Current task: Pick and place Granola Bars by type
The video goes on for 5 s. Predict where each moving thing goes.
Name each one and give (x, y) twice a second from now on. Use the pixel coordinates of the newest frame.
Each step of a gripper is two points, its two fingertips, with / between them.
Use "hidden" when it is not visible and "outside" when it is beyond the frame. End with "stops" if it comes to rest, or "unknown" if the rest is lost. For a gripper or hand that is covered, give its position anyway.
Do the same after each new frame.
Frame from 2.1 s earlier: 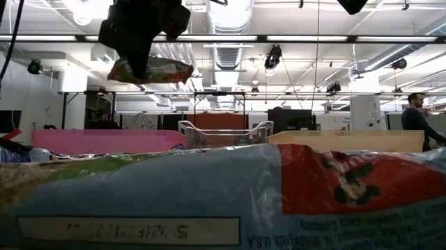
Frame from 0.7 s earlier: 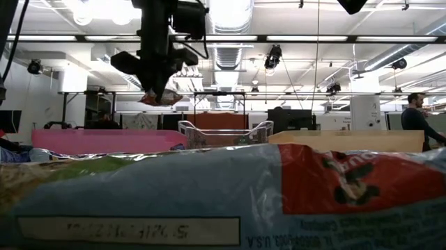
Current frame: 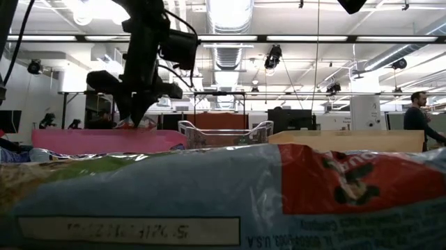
robot's left gripper: (126, 128)/(131, 128) (129, 139)/(134, 139) (131, 138)/(135, 139) (131, 138)/(135, 139) (131, 139)/(142, 139) (131, 139)/(142, 139) (133, 138)/(139, 138) (139, 133)/(139, 133) (168, 74)/(168, 74) outside outside

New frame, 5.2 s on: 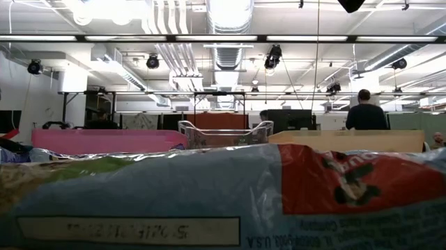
robot's right gripper: outside outside outside outside outside outside outside outside outside outside/(323, 1) (381, 19)/(319, 65)

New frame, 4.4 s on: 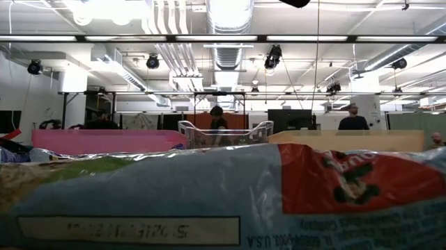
dark-wrapped granola bar: hidden hidden hidden hidden (352, 158) (352, 158) (346, 156) (296, 118) (270, 3) hidden hidden
robot's right gripper: outside (384, 2)/(321, 53) (384, 89)/(321, 116) (415, 142)/(338, 156) (426, 181)/(355, 183) (417, 199)/(368, 196) (400, 197)/(383, 196) (408, 143)/(388, 148) outside outside outside

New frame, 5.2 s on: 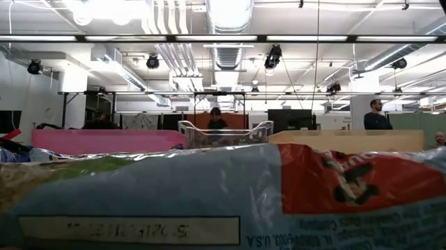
dark-wrapped granola bar: hidden hidden hidden (243, 10) (238, 36) (228, 65) (220, 89) (219, 105) (219, 116) (218, 127) (219, 130)
robot's right gripper: outside outside outside (254, 18)/(254, 20) (246, 38)/(247, 39) (237, 69)/(238, 70) (224, 91)/(226, 92) (221, 106)/(223, 108) (217, 116)/(220, 117) (217, 126)/(220, 128) (217, 131)/(220, 132)

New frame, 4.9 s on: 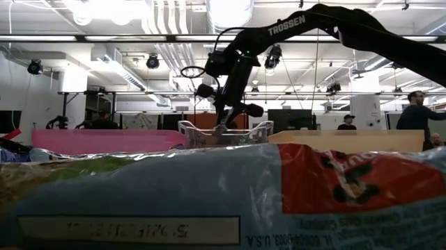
robot's right gripper: (217, 129)/(220, 131) (217, 132)/(220, 133) (217, 132)/(220, 133) (212, 131)/(218, 133) (209, 130)/(220, 134) (211, 131)/(215, 132) (213, 123)/(213, 123) (218, 83)/(218, 83) (229, 40)/(229, 40) (246, 10)/(246, 10) outside

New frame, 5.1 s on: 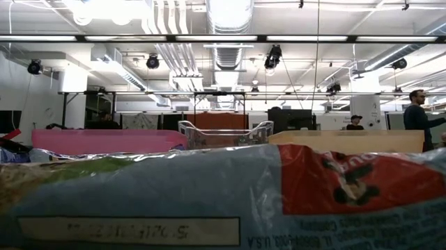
robot's left gripper: outside outside outside outside outside (212, 10)/outside (211, 52)/(204, 41) (204, 94)/(195, 87) (193, 129)/(182, 128) (190, 134)/(179, 133) (188, 126)/(176, 121)

